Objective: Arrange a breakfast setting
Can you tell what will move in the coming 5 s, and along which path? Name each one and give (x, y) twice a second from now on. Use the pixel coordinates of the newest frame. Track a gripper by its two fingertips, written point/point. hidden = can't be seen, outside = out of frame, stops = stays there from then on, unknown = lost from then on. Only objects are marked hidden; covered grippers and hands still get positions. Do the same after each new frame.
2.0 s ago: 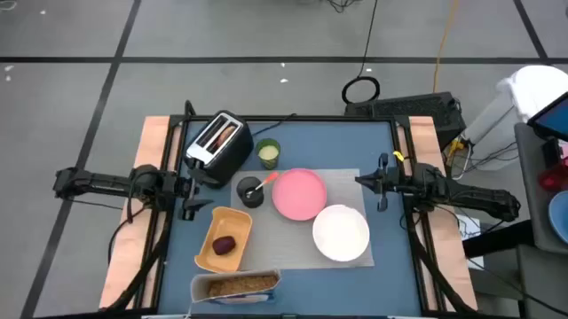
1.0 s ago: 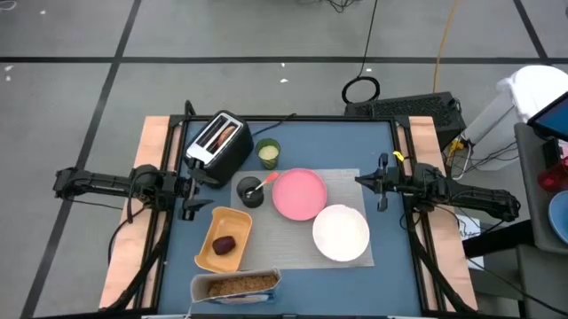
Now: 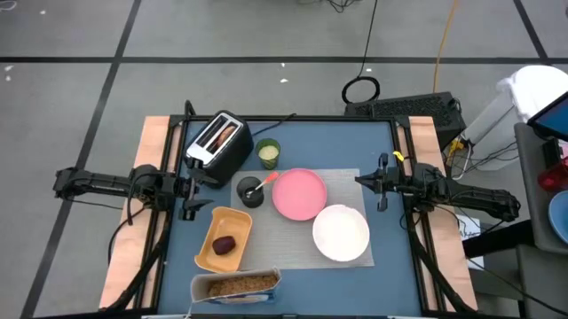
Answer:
robot's left gripper: (218, 184)/(215, 202) (216, 183)/(213, 201) (214, 178)/(211, 201) (206, 159)/(202, 187) (209, 157)/(203, 184) (209, 193)/(191, 215) (211, 224)/(192, 245) (220, 243)/(201, 265) (235, 250)/(217, 275) (246, 257)/(233, 286) (247, 254)/(238, 284)

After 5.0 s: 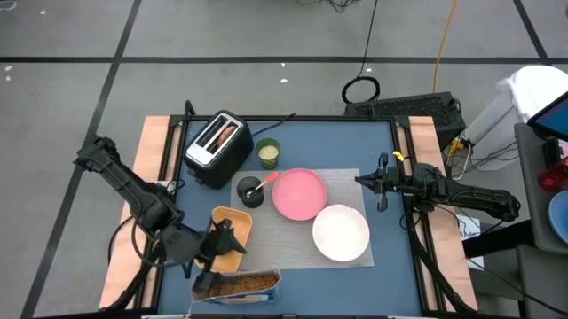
blue cereal bag: (236, 287) (236, 287) (236, 287) (236, 287) (236, 287) (236, 287) (237, 286) (237, 285) (240, 283) (249, 277) (262, 272)
robot's left gripper: (247, 254)/(238, 284) (244, 253)/(237, 282) (248, 264)/(242, 293) (252, 266)/(243, 296) (252, 267)/(243, 296) (253, 263)/(246, 293) (256, 257)/(252, 283) (256, 266)/(254, 276) (256, 272)/(256, 272) (264, 266)/(264, 266) (273, 262)/(273, 262)

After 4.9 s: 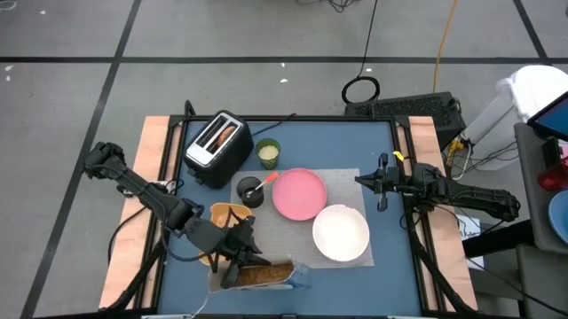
blue cereal bag: (259, 274) (275, 266) (284, 249) (287, 238) (291, 227) (293, 216) (295, 211) (293, 214) stops
robot's left gripper: (271, 263)/(271, 264) (281, 252)/(281, 252) (289, 234)/(289, 234) (291, 227)/(291, 227) (296, 208)/(296, 208) (298, 193)/(298, 193) (298, 193)/(298, 193) (298, 193)/(298, 193) (298, 193)/(298, 193) (297, 191)/(297, 196) (287, 174)/(286, 182)
robot's right gripper: (355, 180)/(355, 180) (355, 178)/(355, 178) (358, 175)/(358, 172) (361, 179)/(358, 166) (362, 190)/(353, 173) (342, 207)/(331, 186) (330, 218)/(320, 197) (326, 229)/(316, 209) (323, 224)/(317, 210) stops

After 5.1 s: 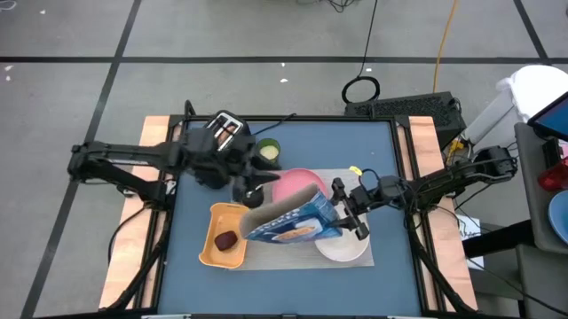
blue cereal bag: (292, 216) (296, 210) (318, 183) (322, 182) (314, 184) (303, 181) (297, 174) (318, 179) (327, 181) stops
pink plate: (299, 194) (299, 194) (299, 194) (299, 194) (299, 194) (293, 193) (284, 191) (288, 196) stops
robot's left gripper: (281, 168)/(280, 177) (237, 156)/(234, 166) (234, 162)/(233, 172) (251, 176)/(250, 185) (257, 184)/(255, 195) (261, 179)/(258, 199) (260, 176)/(256, 196) (260, 176)/(256, 196) (260, 176)/(257, 196) (262, 177)/(258, 199) (290, 188)/(285, 215)
robot's right gripper: (324, 223)/(318, 209) (330, 218)/(323, 203) (340, 198)/(336, 182) (346, 195)/(342, 179) (346, 195)/(342, 178) (345, 191)/(343, 181) (340, 187)/(340, 186) (335, 189)/(335, 189) (325, 183)/(325, 183) stops

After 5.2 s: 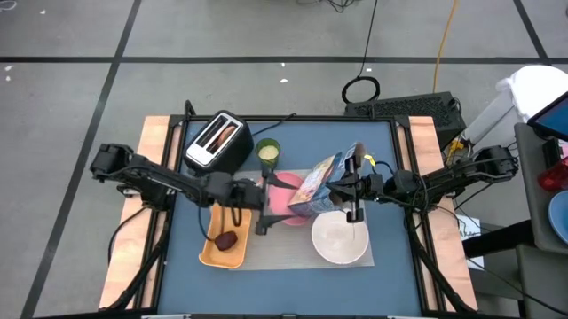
blue cereal bag: (328, 181) (329, 181) (330, 181) (331, 182) (330, 183) (328, 185) (329, 190) (324, 188) (314, 187) (309, 189) (306, 188)
pink plate: (292, 198) (292, 198) (292, 198) (292, 198) (289, 200) (286, 208) stops
robot's left gripper: (299, 190)/(296, 217) (318, 192)/(320, 216) (324, 191)/(326, 215) (323, 191)/(326, 212) (324, 196)/(325, 203) (324, 197)/(324, 197) (319, 189)/(319, 190) (304, 182)/(304, 183) (296, 181)/(296, 182) stops
robot's right gripper: (325, 182)/(325, 182) (326, 182)/(326, 182) (326, 182)/(326, 182) (326, 182)/(326, 182) (330, 180)/(330, 179) (338, 175)/(338, 175) (361, 176)/(360, 171) (361, 183)/(359, 163) (342, 180)/(343, 158) (321, 185)/(322, 168) (320, 177)/(320, 176)

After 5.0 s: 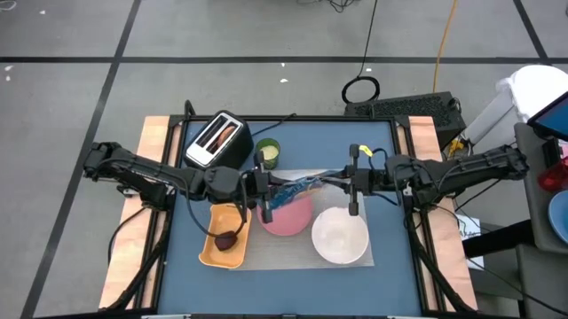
blue cereal bag: (306, 188) (306, 190) (303, 187) (299, 181) stops
robot's left gripper: (296, 183)/(296, 183) (296, 182)/(296, 184) (294, 175)/(297, 190) (269, 162)/(272, 181) (237, 176)/(237, 193) (255, 192)/(255, 209) (257, 190)/(257, 207) (257, 189)/(257, 207) (255, 177)/(258, 202) (260, 182)/(263, 209) (268, 171)/(275, 198)
robot's right gripper: (320, 177)/(320, 176) (320, 177)/(320, 176) (320, 173)/(320, 173) (331, 165)/(331, 165) (336, 163)/(336, 163) stops

